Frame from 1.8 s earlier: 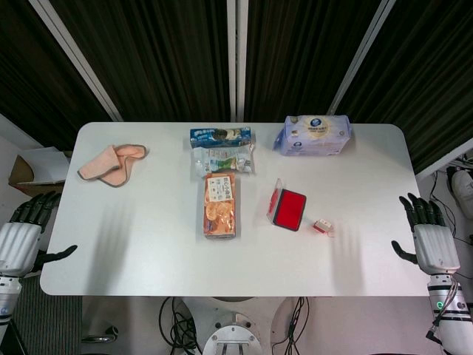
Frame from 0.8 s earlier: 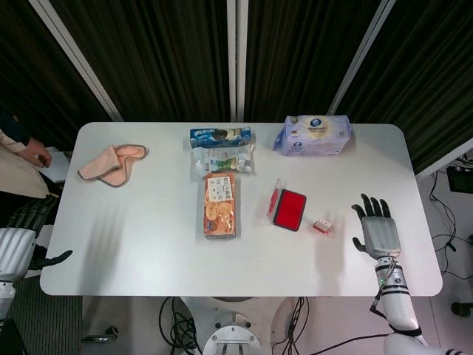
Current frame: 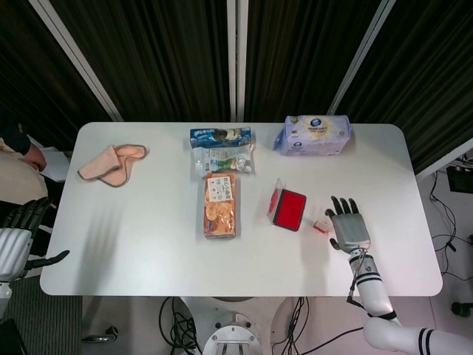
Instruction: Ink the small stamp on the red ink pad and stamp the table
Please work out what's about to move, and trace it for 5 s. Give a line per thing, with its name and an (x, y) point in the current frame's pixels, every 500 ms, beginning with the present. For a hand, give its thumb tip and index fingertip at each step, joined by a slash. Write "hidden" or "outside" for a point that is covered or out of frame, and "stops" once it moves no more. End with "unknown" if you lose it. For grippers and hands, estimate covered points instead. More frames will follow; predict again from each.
small red and white stamp: (322, 226) (322, 226) (321, 230) (321, 232) (321, 232) (321, 232) (321, 232) (320, 232) (319, 231) (316, 226) (310, 219)
left robot hand: (69, 252)/(51, 200) (68, 251)/(51, 200) (68, 252)/(51, 201) (69, 254)/(52, 201) (75, 255)/(61, 202) (83, 255)/(69, 202) stops
right robot hand: (331, 240)/(327, 213) (325, 241)/(320, 217) (324, 242)/(320, 223) (323, 241)/(314, 220) (326, 237)/(311, 214) (329, 235)/(317, 220) (325, 235)/(316, 226) (323, 235)/(318, 227) (321, 236)/(316, 227) (319, 231)/(314, 222) (311, 224)/(308, 214)
human hand: (38, 167)/(42, 170) (21, 177)/(30, 180) (15, 176)/(23, 178) (10, 175)/(19, 176) stops

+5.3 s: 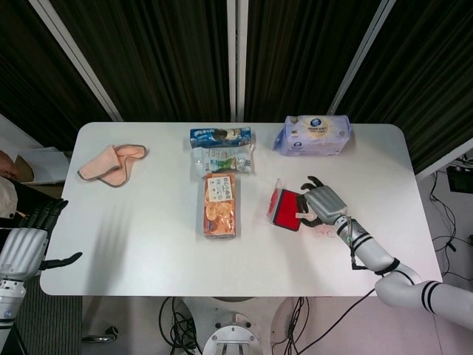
small red and white stamp: (303, 216) (296, 215) (292, 217) (292, 217) (293, 215) (321, 229) (328, 230) (325, 230) (325, 231) stops
right robot hand: (302, 220)/(301, 211) (294, 217)/(294, 209) (289, 221)/(289, 211) (290, 220)/(289, 211) (290, 219)/(290, 209) (317, 233)/(317, 223) (325, 234)/(324, 225) (323, 234)/(321, 225) (324, 235)/(322, 226) stops

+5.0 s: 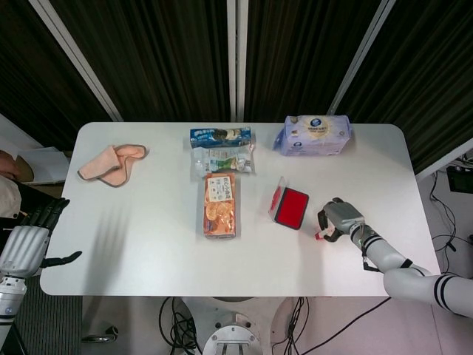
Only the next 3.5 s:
right robot hand: (324, 237)/(323, 229) (324, 236)/(320, 227) (324, 235)/(319, 225) (324, 234)/(318, 224) (325, 236)/(317, 225) (326, 238)/(318, 227) (327, 236)/(317, 224) (363, 221)/(359, 184)

